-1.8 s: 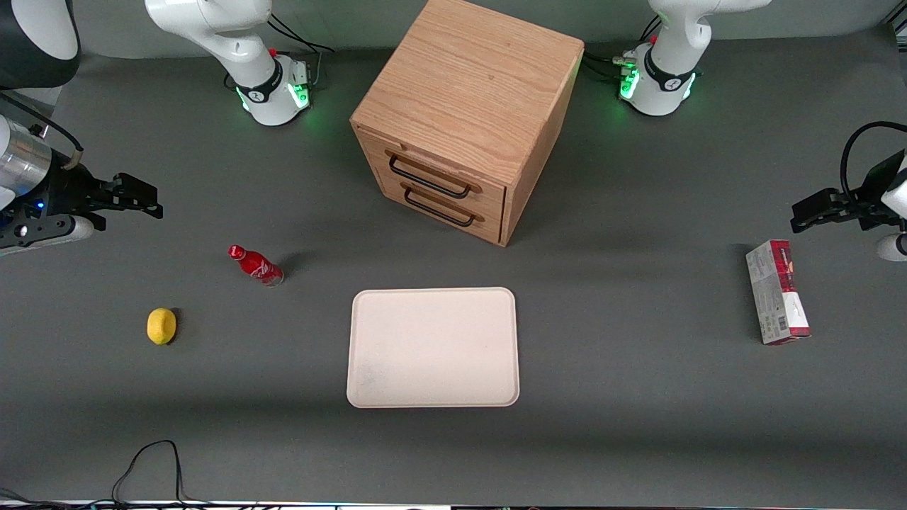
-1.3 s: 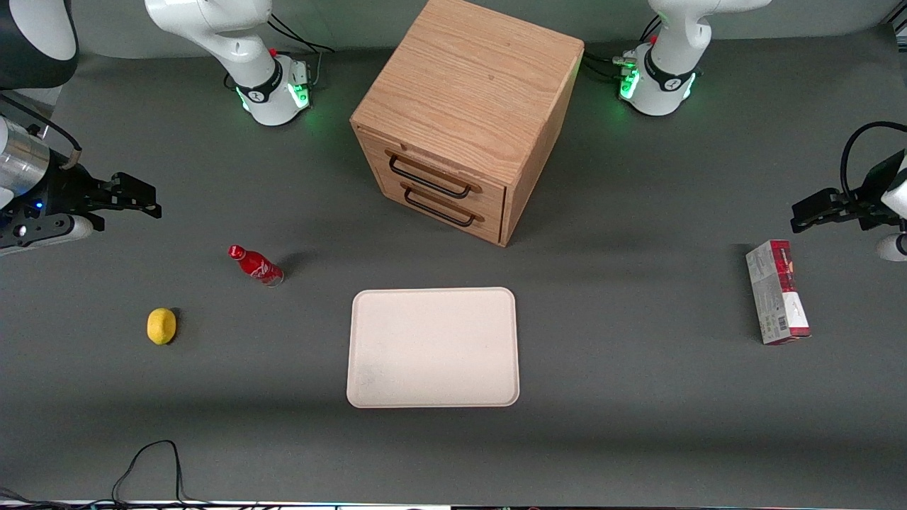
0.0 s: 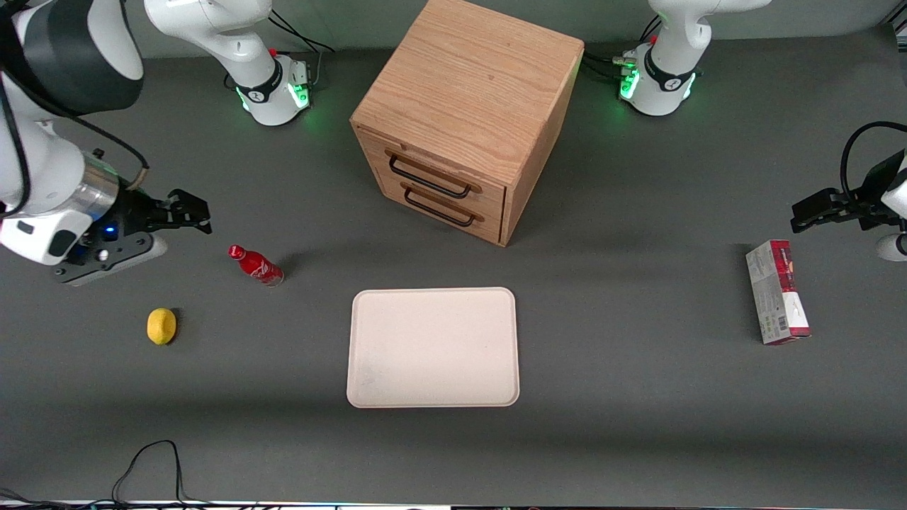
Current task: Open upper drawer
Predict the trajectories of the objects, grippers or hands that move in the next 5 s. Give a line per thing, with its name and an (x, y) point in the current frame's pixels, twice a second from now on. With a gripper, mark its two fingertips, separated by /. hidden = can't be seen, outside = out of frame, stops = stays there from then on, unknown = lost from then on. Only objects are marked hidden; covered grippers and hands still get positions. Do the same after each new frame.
gripper: (156, 249)/(208, 230) (219, 239)/(268, 212) (283, 232)/(323, 196) (327, 236)/(358, 194) (370, 227)/(393, 185) (395, 219)/(414, 176) (404, 218)/(422, 175) (408, 220)/(425, 179) (413, 222)/(430, 182) (413, 223)/(430, 183) (412, 231)/(430, 191)

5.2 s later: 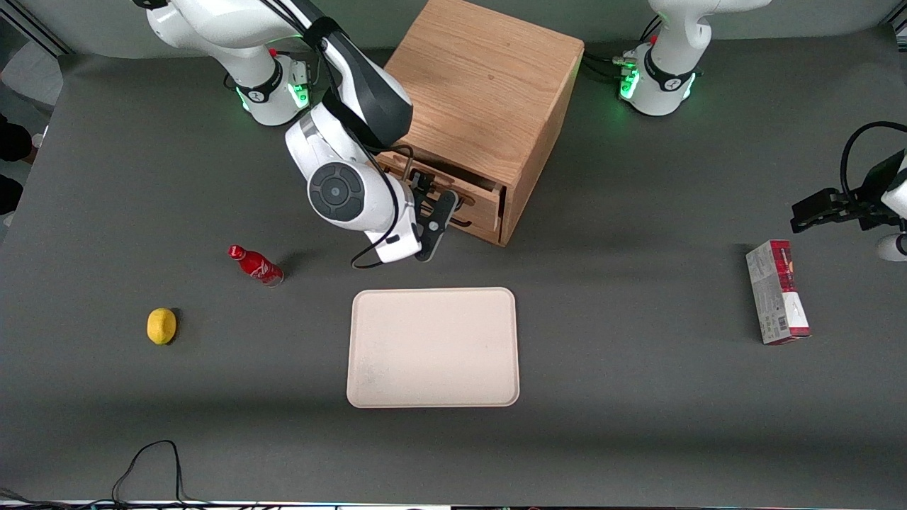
upper wooden drawer with black handle: (452, 133) (449, 139) (446, 145) (442, 153) (438, 161) (434, 168) (431, 174) (427, 182) (422, 190) (417, 199) (411, 209)
gripper: (411, 232)/(430, 192) (404, 240)/(423, 200) (401, 246)/(420, 206) (396, 254)/(416, 215) (388, 264)/(407, 225) (380, 273)/(401, 234) (379, 278)/(399, 238) (373, 289)/(394, 250) (368, 299)/(390, 259) (360, 309)/(382, 270) (353, 321)/(376, 281)

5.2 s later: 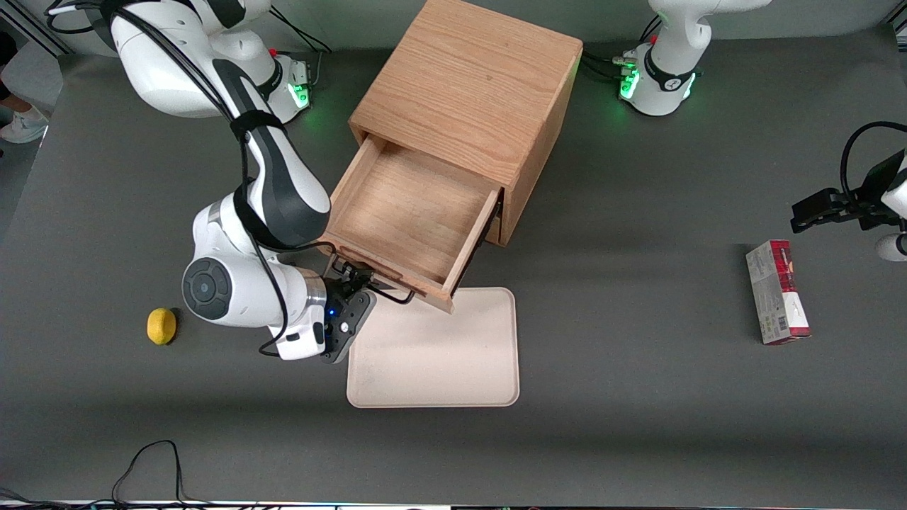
gripper: (350, 325)/(374, 286) (346, 333)/(371, 294) (342, 339)/(367, 300) (337, 345)/(363, 305) (333, 344)/(359, 303) (301, 328)/(329, 285) (228, 273)/(260, 232) (186, 218)/(229, 189) (159, 210)/(207, 193) (128, 200)/(178, 186) (110, 204)/(161, 192)

